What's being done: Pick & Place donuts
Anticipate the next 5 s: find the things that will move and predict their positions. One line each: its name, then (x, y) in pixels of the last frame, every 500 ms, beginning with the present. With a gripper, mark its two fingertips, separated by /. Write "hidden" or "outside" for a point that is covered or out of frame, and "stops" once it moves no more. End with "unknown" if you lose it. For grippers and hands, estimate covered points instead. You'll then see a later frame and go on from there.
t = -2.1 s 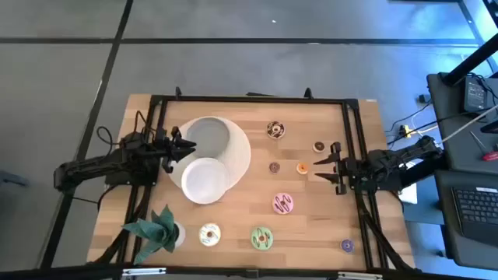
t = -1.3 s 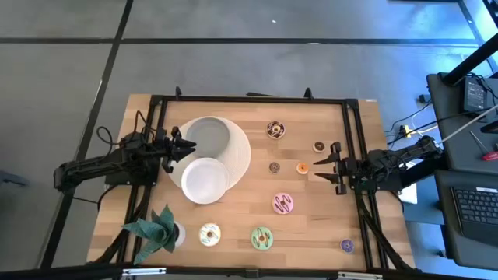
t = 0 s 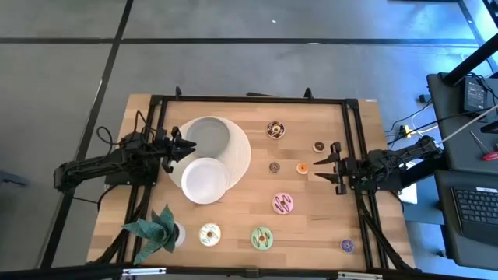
robot's left gripper: (197, 145)/(196, 149) (197, 145)/(196, 149) (197, 145)/(196, 149) (197, 145)/(196, 149) (197, 145)/(196, 149) (197, 143)/(196, 147) (197, 142)/(196, 148) (197, 137)/(196, 147) (202, 140)/(200, 153) (220, 182)/(214, 195) (221, 212)/(213, 224)

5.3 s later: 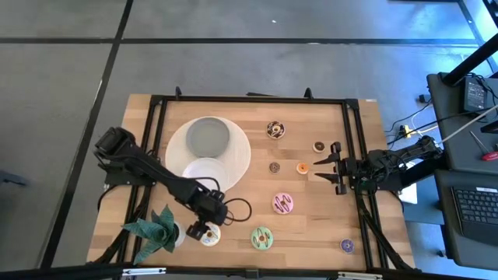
white frosted donut: (209, 234) (209, 234) (211, 219) (216, 182) (217, 135) (212, 129) (209, 125) (208, 125) (206, 125) stops
robot's left gripper: (217, 217)/(210, 229) (216, 221)/(210, 233) (216, 224)/(213, 231) (215, 203)/(213, 207) (214, 131)/(216, 135) (204, 117)/(207, 119) (202, 124)/(205, 126) (202, 123)/(204, 125) (199, 121)/(205, 125) (198, 123)/(204, 128) (210, 112)/(215, 117)

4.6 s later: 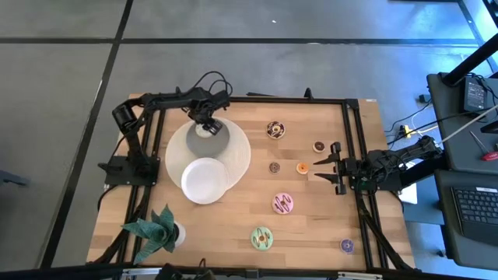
robot's left gripper: (198, 121)/(204, 126) (221, 112)/(226, 118) (262, 122)/(266, 128) (276, 131)/(279, 141) (254, 128)/(256, 139) (252, 131)/(253, 141) stops
robot's right gripper: (314, 174)/(313, 165) (314, 174)/(313, 165) (314, 174)/(313, 165) (318, 179)/(315, 170) (317, 168)/(316, 159) (307, 151)/(310, 143) (296, 134)/(304, 127) (284, 122)/(293, 116) (281, 126)/(288, 122) (279, 130)/(285, 127) (280, 130)/(281, 130)

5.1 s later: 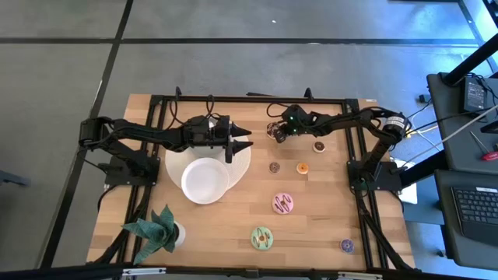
large chocolate drizzled donut: (275, 130) (269, 133) (263, 136) (258, 136) (254, 133) (254, 134) (253, 133) (246, 136) (223, 139) (215, 142) (213, 145)
robot's left gripper: (252, 133)/(253, 143) (251, 133)/(253, 142) (245, 130)/(249, 138) (245, 134)/(249, 144) (245, 129)/(250, 138) (245, 129)/(249, 137) (247, 132)/(249, 134) (243, 136)/(243, 136) (217, 141)/(218, 141) (208, 143)/(209, 144) (208, 144)/(210, 146)
robot's right gripper: (279, 129)/(280, 129) (273, 125)/(273, 124) (268, 134)/(268, 134) (263, 130)/(264, 130) (260, 130)/(261, 130) (260, 130)/(260, 130) (260, 131)/(260, 130) (263, 133)/(266, 125) (274, 137)/(278, 128) (277, 140)/(282, 132) (277, 140)/(282, 132)

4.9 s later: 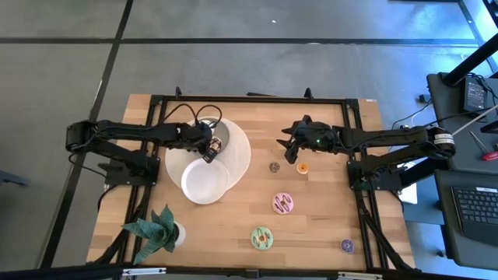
small brown sprinkled donut: (274, 167) (274, 167) (274, 167) (274, 167) (274, 167) (274, 167) (274, 167) (274, 167) (274, 167) (271, 166) (259, 155)
robot's left gripper: (208, 144)/(210, 146) (209, 145)/(210, 146) (208, 144)/(211, 147) (207, 142)/(210, 145) (203, 142)/(208, 146) (201, 137)/(208, 143) (215, 136)/(221, 143) (229, 145)/(232, 154) (231, 148)/(234, 157) stops
robot's right gripper: (277, 140)/(282, 132) (278, 141)/(283, 133) (278, 141)/(283, 133) (278, 141)/(283, 133) (278, 142)/(282, 133) (278, 142)/(282, 134) (277, 146)/(280, 138) (275, 163)/(278, 154) (275, 168)/(278, 160) (274, 165)/(275, 162) (257, 152)/(257, 151)

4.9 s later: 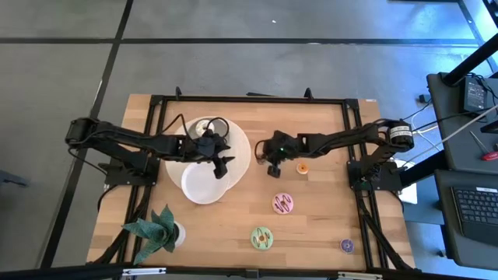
small brown sprinkled donut: (261, 159) (248, 138) (247, 140) (247, 141) (247, 141) (247, 141) hidden hidden hidden hidden hidden
robot's left gripper: (231, 148)/(234, 157) (236, 140)/(241, 148) (241, 138)/(246, 145) (242, 137)/(248, 145) (244, 139)/(246, 143) (244, 141)/(245, 142) (238, 153)/(239, 154) (216, 174)/(217, 175) (204, 177)/(205, 178) stops
robot's right gripper: (261, 157)/(262, 156) (249, 137)/(250, 135) (250, 135)/(251, 134) (249, 139)/(249, 138) (248, 139)/(249, 138) (248, 141)/(249, 139) (267, 137)/(272, 128) (272, 138)/(277, 129) stops

